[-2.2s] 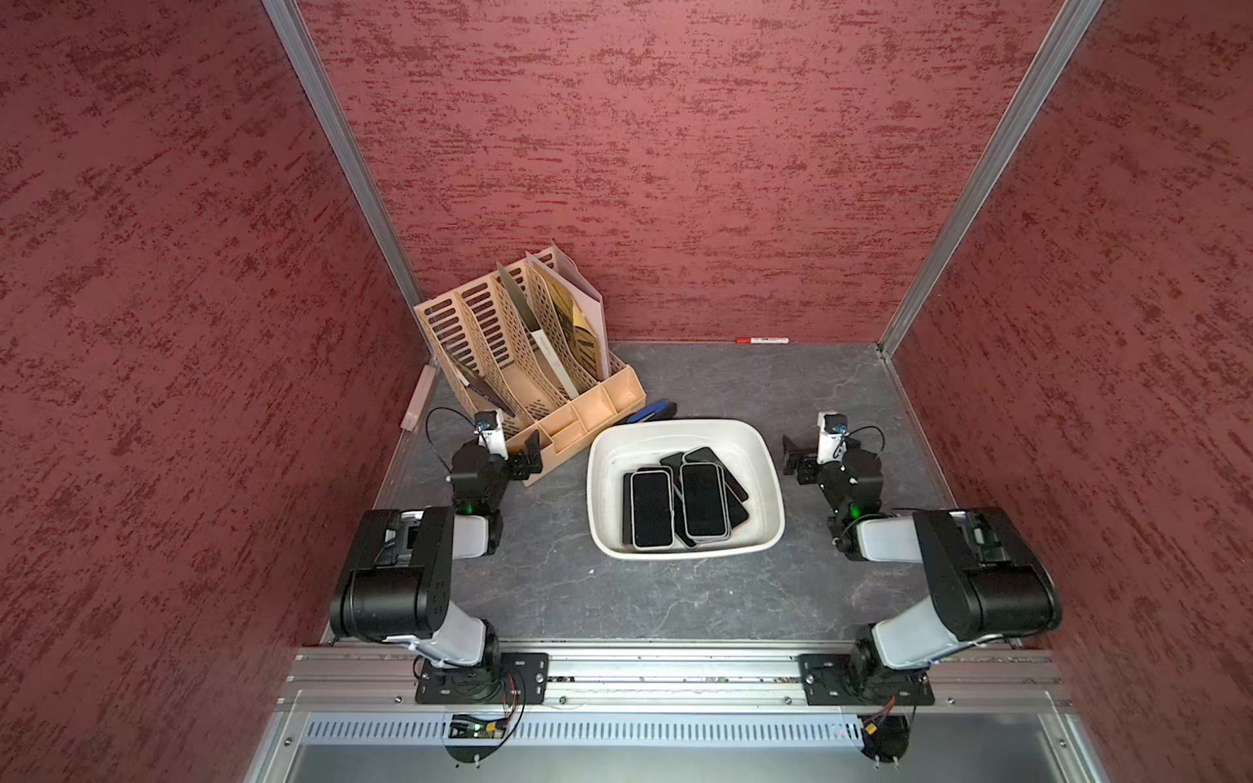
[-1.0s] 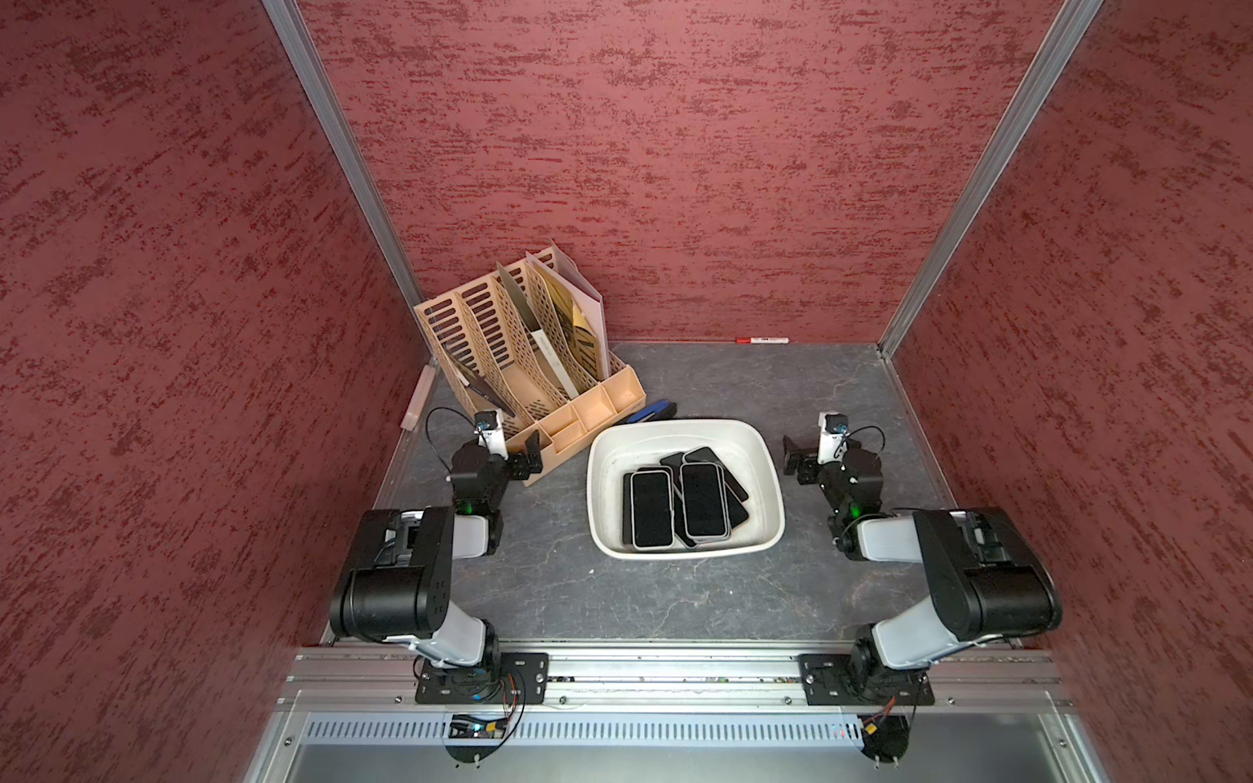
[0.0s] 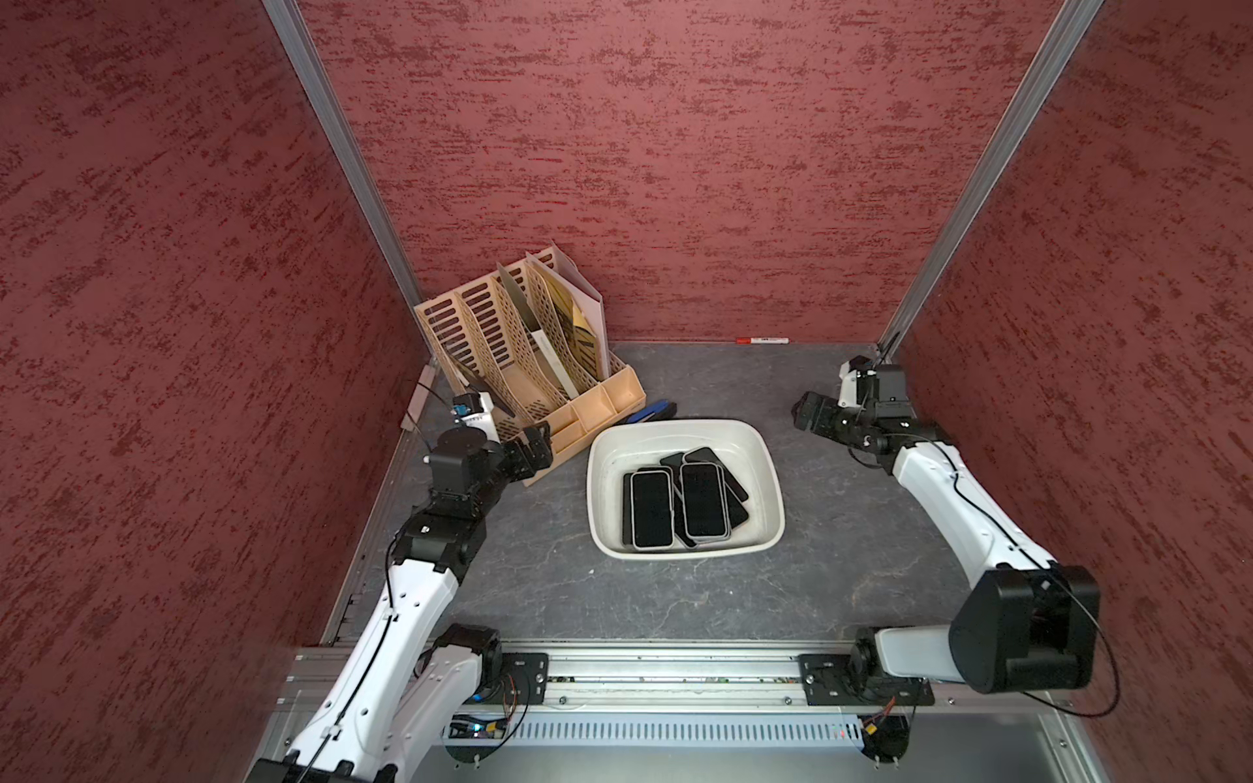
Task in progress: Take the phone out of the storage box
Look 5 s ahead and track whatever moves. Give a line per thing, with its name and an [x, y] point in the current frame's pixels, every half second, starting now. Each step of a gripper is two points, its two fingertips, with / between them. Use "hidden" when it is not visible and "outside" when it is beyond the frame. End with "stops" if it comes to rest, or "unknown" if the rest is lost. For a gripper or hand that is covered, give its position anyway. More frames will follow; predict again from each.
white storage box: [685, 487] [685, 487] [685, 487] [685, 487] [685, 487] [685, 487] [685, 487] [692, 484] [699, 481] [706, 473] [712, 464]
black phone with light rim: [705, 499] [705, 499] [705, 499] [705, 499] [705, 499] [705, 499] [705, 499] [711, 496] [717, 492] [723, 485] [728, 477]
black phone with light rim: [707, 503] [707, 503] [707, 503] [707, 503] [707, 503] [707, 503] [707, 503] [713, 500] [721, 496] [727, 489] [732, 480]
black phone with pink rim: [713, 499] [713, 499] [713, 499] [713, 499] [713, 499] [713, 499] [713, 499] [718, 497] [725, 494] [729, 487] [733, 478]
black phone with pink rim: [718, 493] [718, 493] [718, 493] [718, 493] [718, 493] [718, 493] [718, 493] [725, 492] [732, 490] [737, 482] [741, 472]
black phone with white rim: [652, 507] [652, 507] [652, 507] [652, 507] [652, 507] [652, 507] [652, 507] [659, 503] [666, 498] [672, 491] [677, 482]
blue stapler: [650, 413] [650, 413] [650, 413] [650, 413] [650, 413] [650, 413] [650, 413] [655, 409] [660, 404] [666, 400] [673, 395]
robot's left gripper: [499, 438]/[546, 425] [583, 461]/[631, 461] [584, 466]/[632, 463] [575, 469]/[624, 465] [567, 479]/[616, 475] [571, 494]/[616, 490] [579, 503]/[617, 499] [592, 505]/[616, 504] [610, 496]/[619, 495] [631, 470]/[641, 469] [612, 463]/[648, 462]
robot's right gripper: [793, 409]/[836, 424] [750, 448]/[797, 455] [711, 488]/[758, 484] [684, 501]/[732, 493] [680, 504]/[725, 495] [686, 493]/[734, 484] [752, 480]/[801, 479] [759, 496]/[790, 496] [777, 496]/[784, 496] [791, 473]/[800, 474] [769, 441]/[810, 446]

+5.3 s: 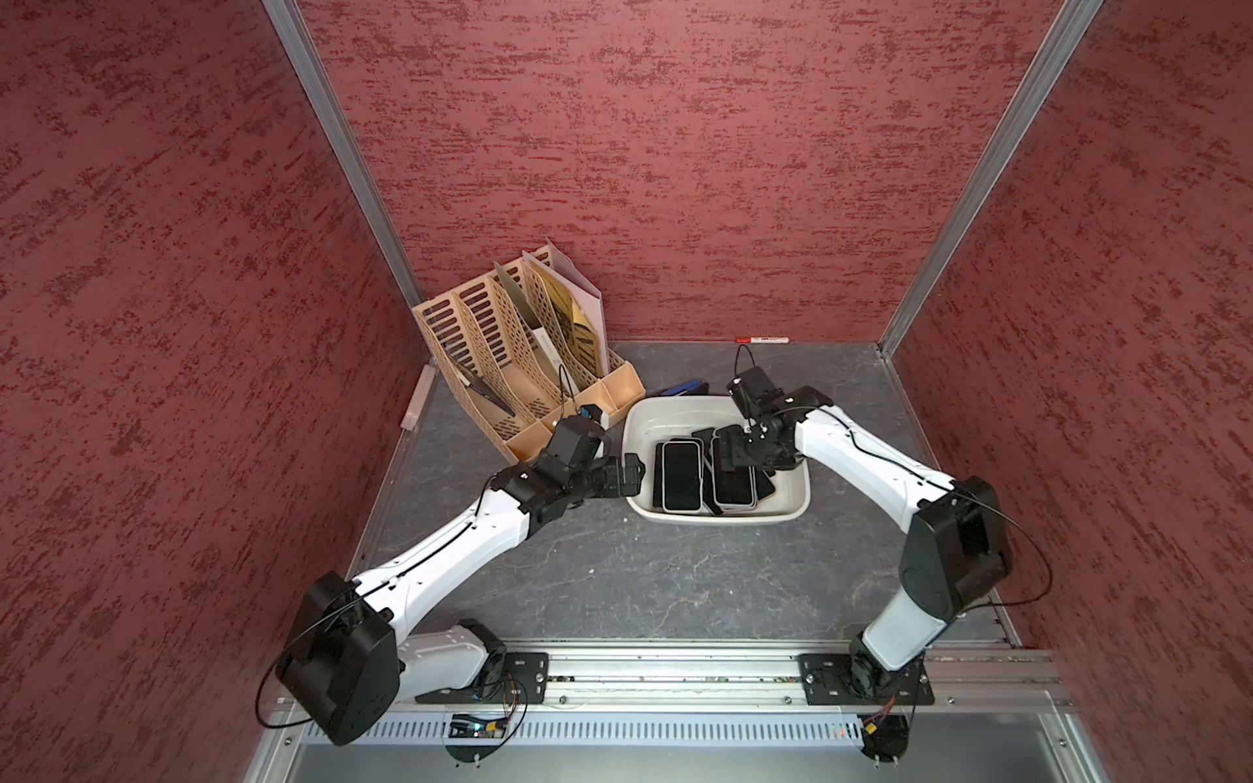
black phone with light rim: [732, 472] [732, 472] [732, 472] [732, 471] [733, 478] [734, 499] [742, 585] [738, 566] stops
robot's left gripper: [598, 470]/[644, 469] [588, 480]/[634, 478] [577, 478]/[622, 473] [574, 481]/[618, 475] [577, 481]/[620, 474] [594, 491]/[635, 486] [586, 502]/[627, 495] [579, 507]/[621, 499] [573, 509]/[615, 499] [579, 504]/[621, 494] [589, 496]/[631, 489]
robot's right gripper: [729, 461]/[770, 462] [717, 470]/[758, 469] [711, 470]/[752, 469] [715, 470]/[752, 469] [714, 458]/[752, 457] [711, 497]/[749, 496] [719, 588]/[756, 581] [717, 564]/[756, 559] [703, 551]/[751, 545] [701, 487]/[753, 485] [711, 474]/[755, 473]

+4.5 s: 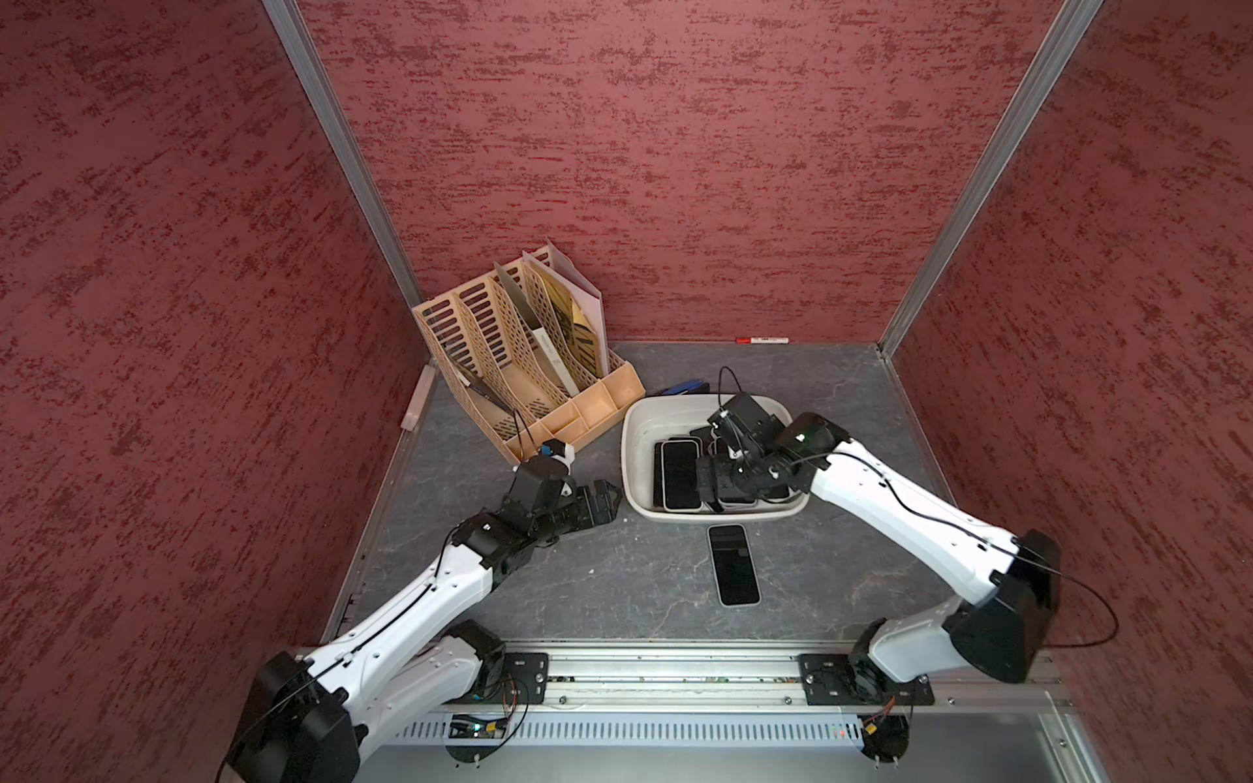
black phone with light rim: [734, 472] [734, 472] [734, 472] [734, 472] [734, 472] [742, 449] [732, 507] [721, 577] [703, 574] [687, 568] [685, 570]
robot's left gripper: [580, 504]/[621, 494] [589, 496]/[631, 489] [585, 500]/[628, 493] [585, 501]/[628, 493] [583, 499]/[625, 490] [586, 497]/[628, 488] [588, 496]/[629, 487] [588, 501]/[629, 493] [583, 520]/[625, 508] [588, 527]/[632, 518] [573, 515]/[618, 513]
robot's right gripper: [701, 486]/[753, 485] [711, 474]/[755, 473] [713, 470]/[757, 470] [716, 466]/[761, 465] [717, 468]/[754, 467] [726, 437]/[764, 440] [709, 490]/[747, 492] [691, 582]/[731, 577] [677, 573]/[717, 570] [666, 565]/[704, 563] [658, 565]/[706, 561]

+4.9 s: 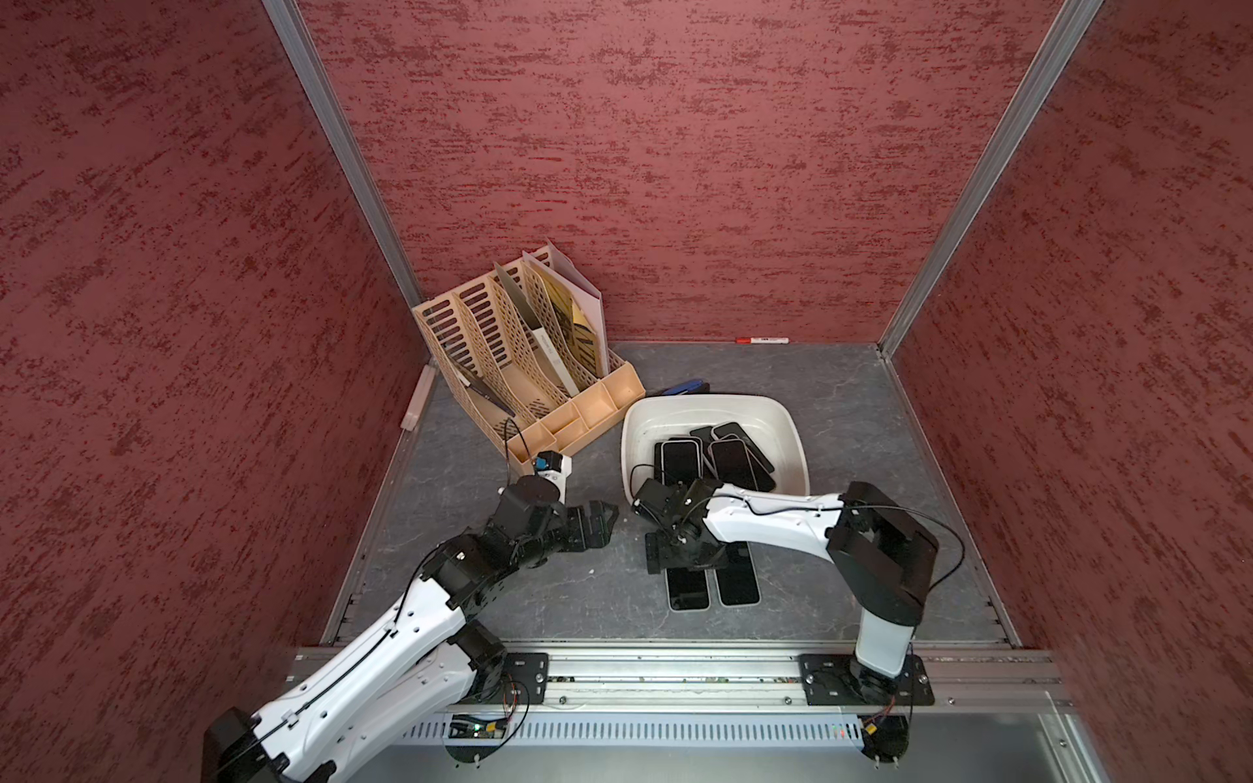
robot's left gripper: [573, 513]/[618, 511] [581, 500]/[626, 490] [601, 478]/[646, 472] [602, 489]/[646, 484] [596, 488]/[641, 483] [589, 490]/[633, 482] [587, 493]/[630, 483] [593, 495]/[636, 486] [654, 499]/[695, 493] [705, 492]/[738, 485] [736, 481]/[752, 478]
robot's right gripper: [659, 564]/[706, 561] [656, 554]/[705, 545] [689, 476]/[738, 473] [709, 478]/[755, 473] [711, 472]/[756, 467] [713, 470]/[757, 464] [717, 470]/[754, 463] [721, 461]/[756, 455] [729, 441]/[767, 441] [722, 454]/[762, 460] [721, 460]/[761, 466]

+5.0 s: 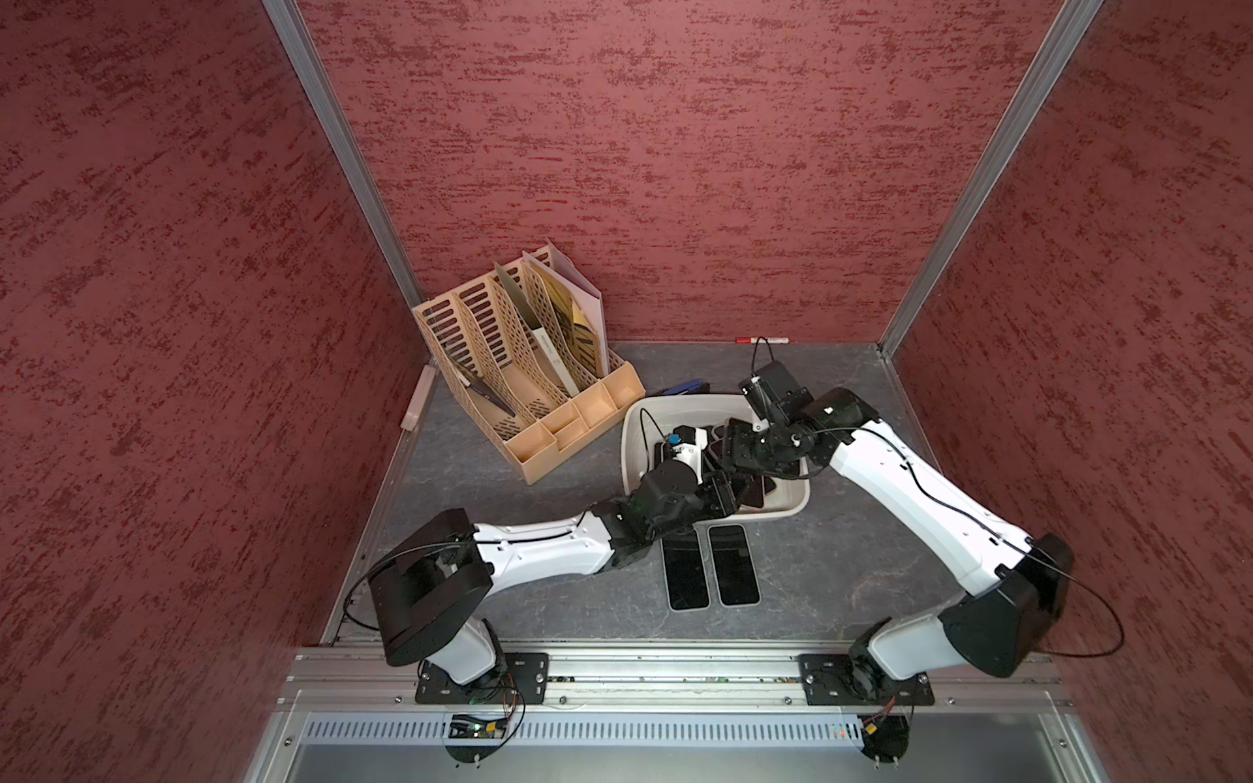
black phone with pink rim: [738, 464] [729, 482] [694, 521] [645, 558] [627, 573] [637, 571] stops
robot's left gripper: [736, 481]/[752, 478] [743, 492]/[748, 491] [691, 523]/[696, 522] [639, 588]/[645, 587] [623, 594]/[628, 593] [640, 594]/[645, 592] [651, 583]/[659, 579] [626, 588]/[661, 570] [605, 579]/[637, 558] [615, 581]/[651, 562] [621, 570]/[657, 555]
robot's right gripper: [721, 460]/[761, 466] [721, 459]/[772, 467] [733, 440]/[781, 449] [729, 467]/[777, 475] [734, 485]/[782, 484] [727, 480]/[773, 478] [731, 480]/[777, 478] [722, 463]/[764, 458] stops

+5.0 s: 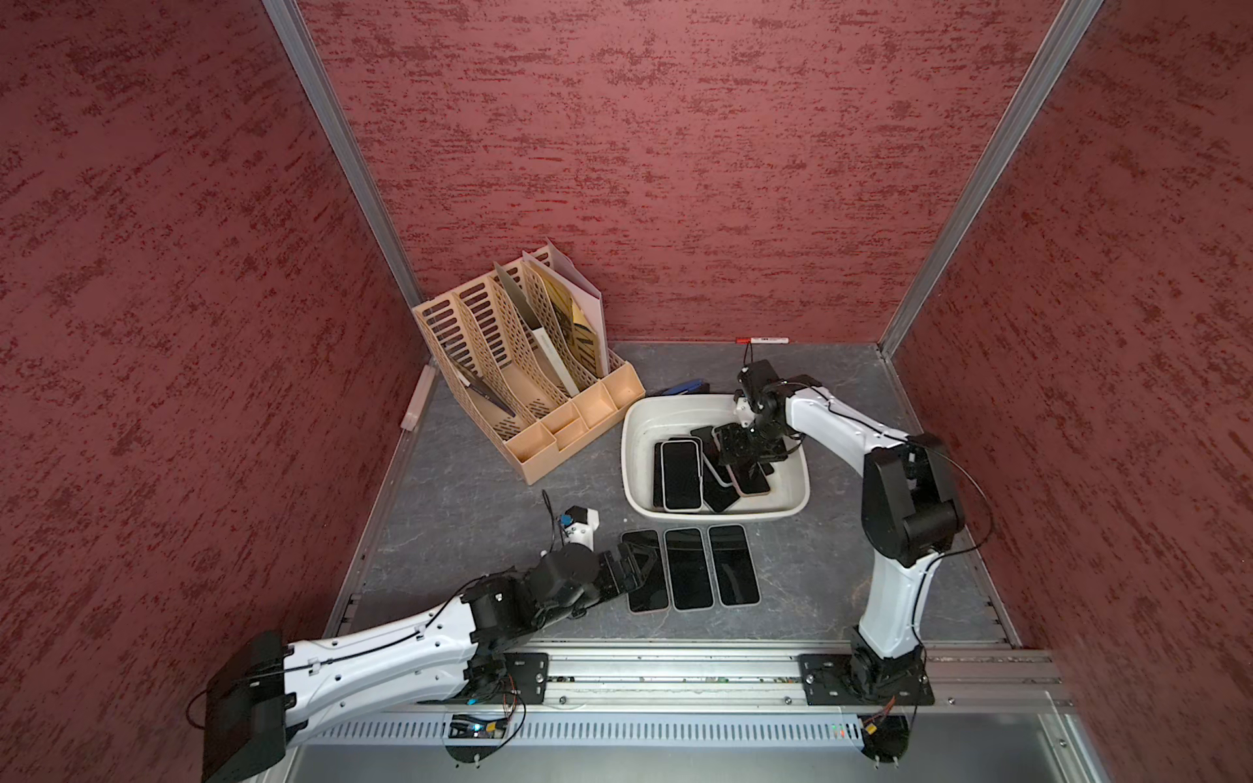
black phone with pink rim: [744, 462] [775, 499] [793, 529] [792, 549] [791, 566] [789, 562] stops
robot's left gripper: [620, 572]/[655, 556] [657, 540]/[698, 540] [709, 529]/[749, 536] [693, 520]/[732, 527] [664, 521]/[703, 524] [654, 523]/[694, 526] [636, 529]/[677, 531] [636, 532]/[678, 534] [636, 532]/[678, 533] [607, 518]/[647, 515] [581, 519]/[620, 514]
robot's right gripper: [724, 461]/[757, 460] [738, 448]/[775, 453] [776, 541]/[818, 549] [773, 549]/[814, 557] [770, 556]/[812, 562] [767, 555]/[808, 558] [762, 553]/[804, 553] [759, 539]/[805, 539] [741, 491]/[787, 496] [676, 477]/[723, 473] [660, 479]/[706, 472]

